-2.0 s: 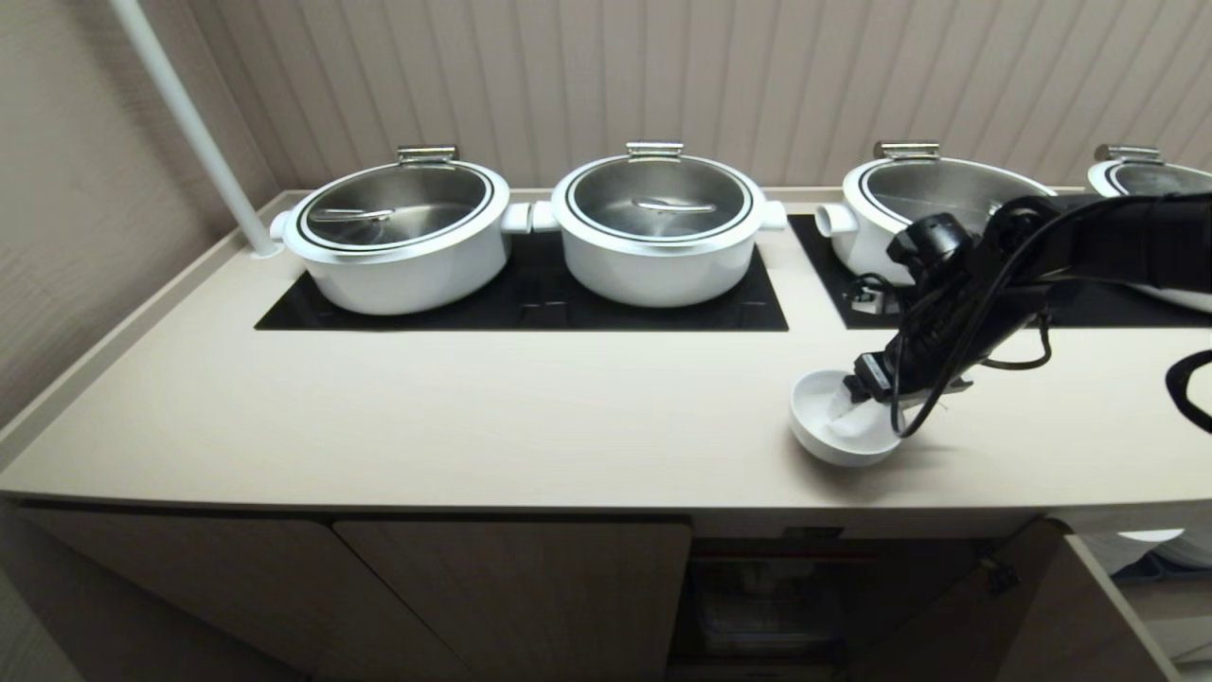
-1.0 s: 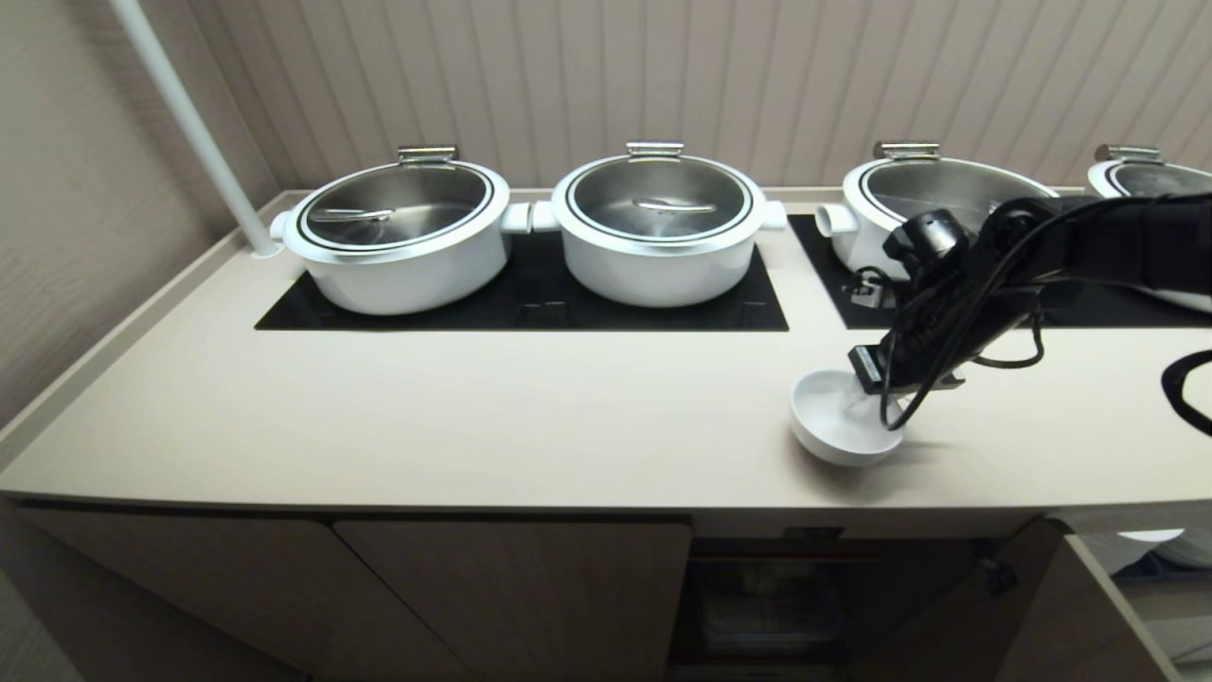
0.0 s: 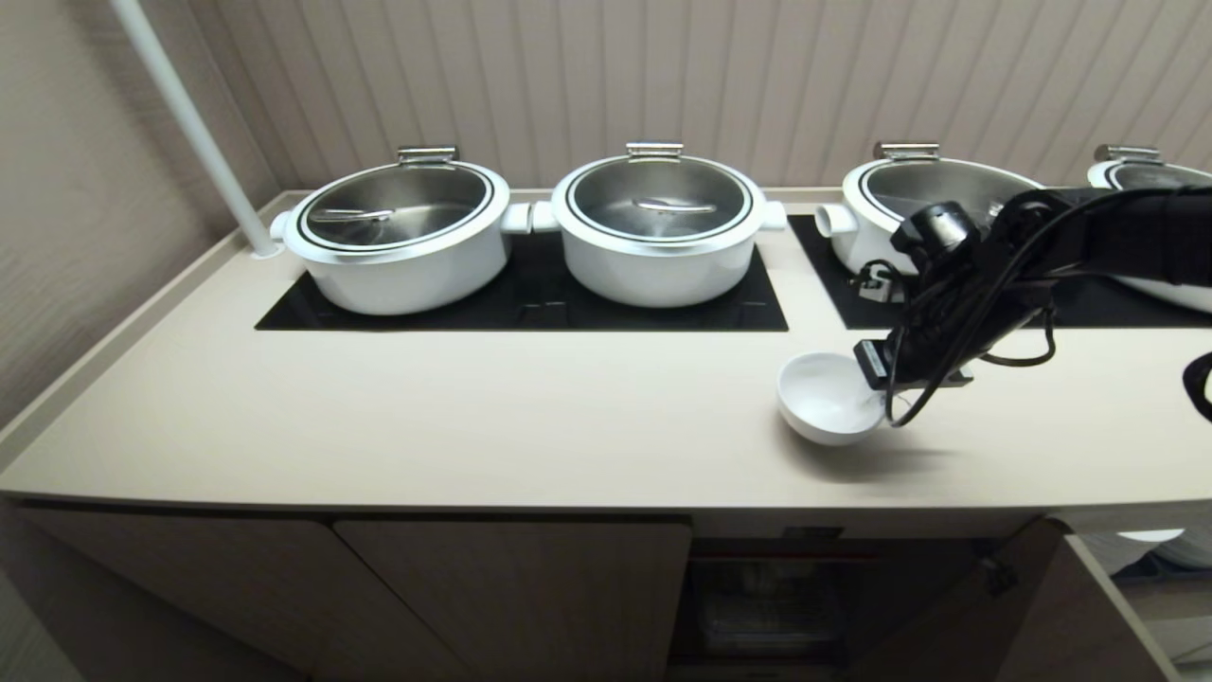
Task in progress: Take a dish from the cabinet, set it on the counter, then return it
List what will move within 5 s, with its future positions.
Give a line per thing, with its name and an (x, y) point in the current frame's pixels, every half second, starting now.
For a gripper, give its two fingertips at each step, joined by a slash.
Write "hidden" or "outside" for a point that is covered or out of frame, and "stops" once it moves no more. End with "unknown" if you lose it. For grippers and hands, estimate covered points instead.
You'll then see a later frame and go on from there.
white bowl: (831, 398) (840, 400) (859, 406) (896, 430) (959, 489) (1037, 579) (1085, 653) hidden hidden hidden hidden
robot's right gripper: (864, 401)/(871, 401) (874, 401)/(881, 402) (890, 413)/(898, 414) (930, 437)/(938, 438) (992, 489)/(1001, 490) (1075, 580)/(1084, 581) outside outside outside outside outside

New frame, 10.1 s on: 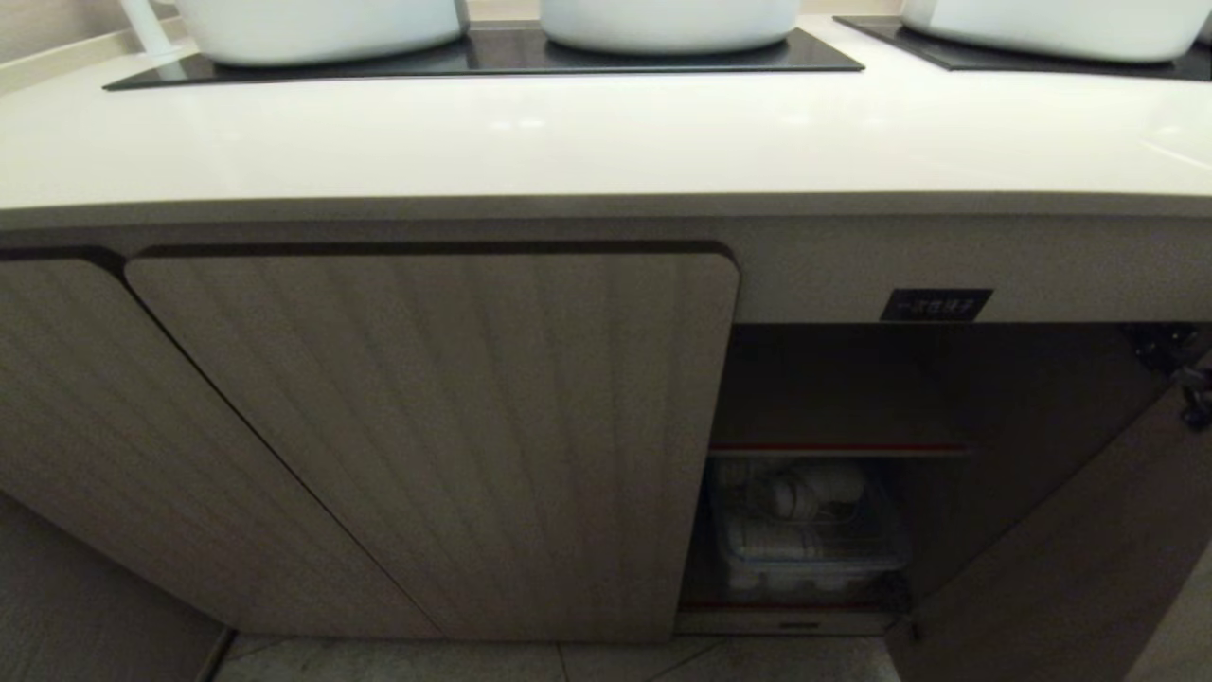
white bowl: hidden hidden hidden hidden hidden hidden hidden (1095, 680) (1025, 621) (968, 548) (941, 509)
robot's right gripper: outside outside outside outside outside outside outside outside (1059, 623)/(1068, 624) (1004, 561)/(1013, 564) (968, 526)/(976, 531)

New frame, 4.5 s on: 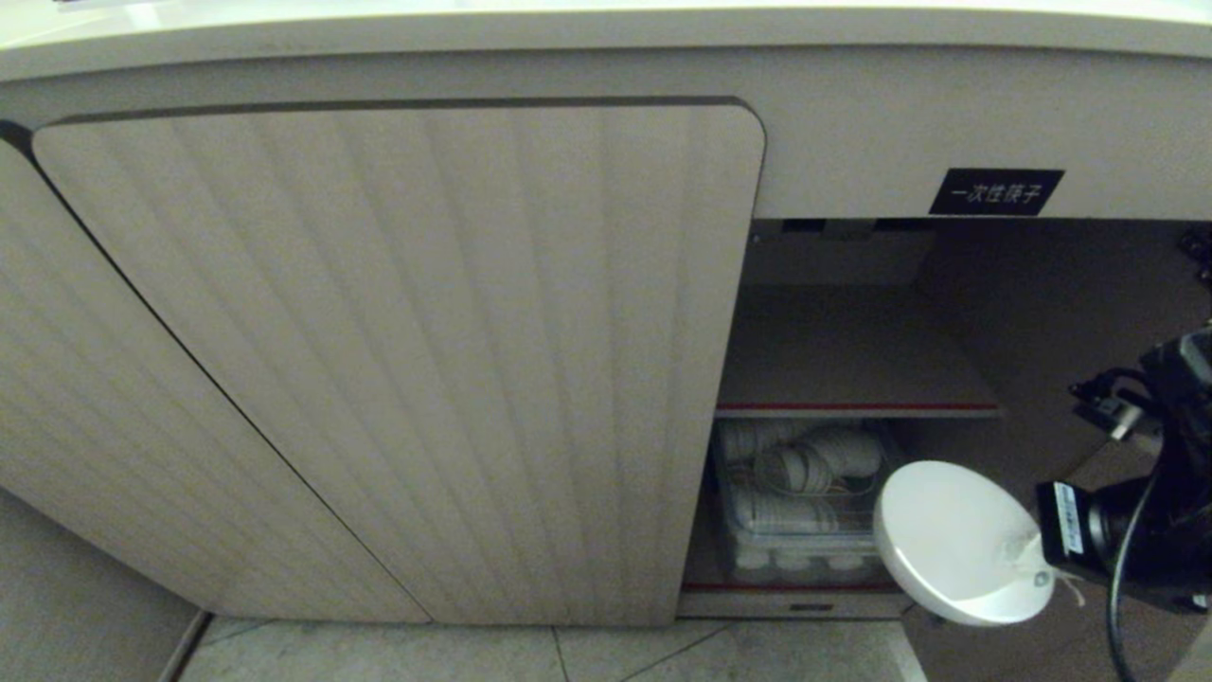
white bowl: (964, 544) (939, 507) (915, 470) (898, 440) (892, 416) (885, 400) (879, 393) (874, 389) (872, 390) (868, 385) (864, 376)
robot's right gripper: (1001, 559)/(1011, 562) (966, 526)/(976, 531) (942, 491)/(950, 496) (934, 468)/(941, 474) (930, 458)/(938, 464) (920, 436)/(927, 442) (912, 429)/(918, 436) (906, 419)/(911, 425) (903, 421)/(909, 427) (899, 421)/(905, 427) (890, 410)/(896, 416)

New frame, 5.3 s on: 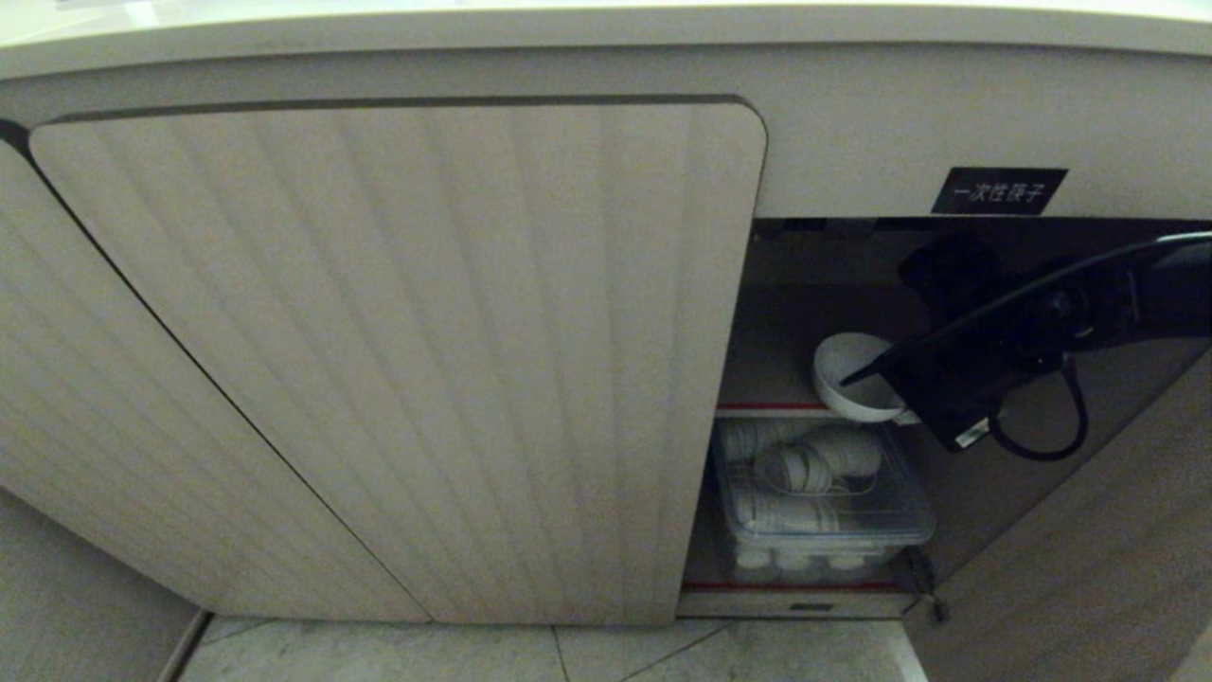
white bowl: (864, 377) (861, 370) (859, 363) (853, 357) (846, 353) (841, 354) (835, 352) stops
robot's right gripper: (892, 411)/(897, 417) (889, 388)/(894, 393) (886, 392)/(891, 398) (878, 389)/(883, 394) (865, 388)/(870, 394) (864, 388)/(868, 394) (854, 387)/(858, 393) (853, 378)/(858, 383) (858, 373)/(863, 378) stops

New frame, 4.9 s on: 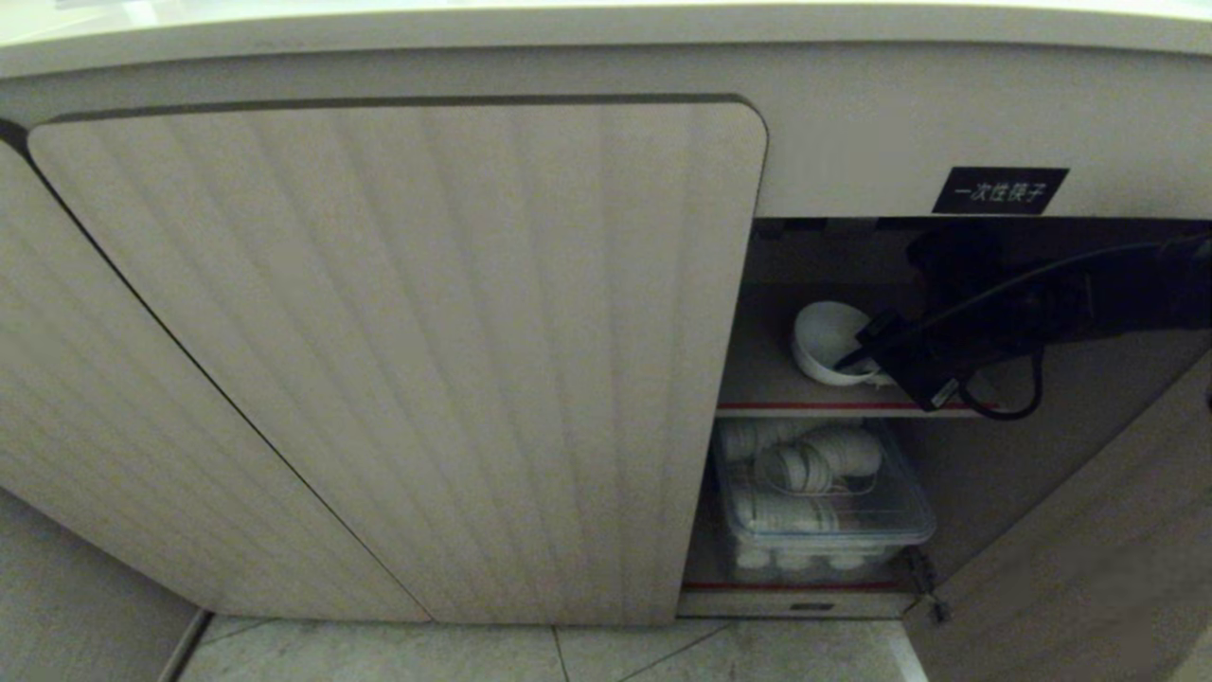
robot's right gripper: (862, 373)/(867, 378) (862, 374)/(867, 378) (864, 372)/(869, 377) (862, 372)/(867, 377) (860, 370)/(865, 374) (851, 357)/(877, 382) (848, 346)/(897, 389) (846, 336)/(907, 381) (843, 329)/(913, 368) (851, 322)/(929, 346) (871, 327)/(919, 339)

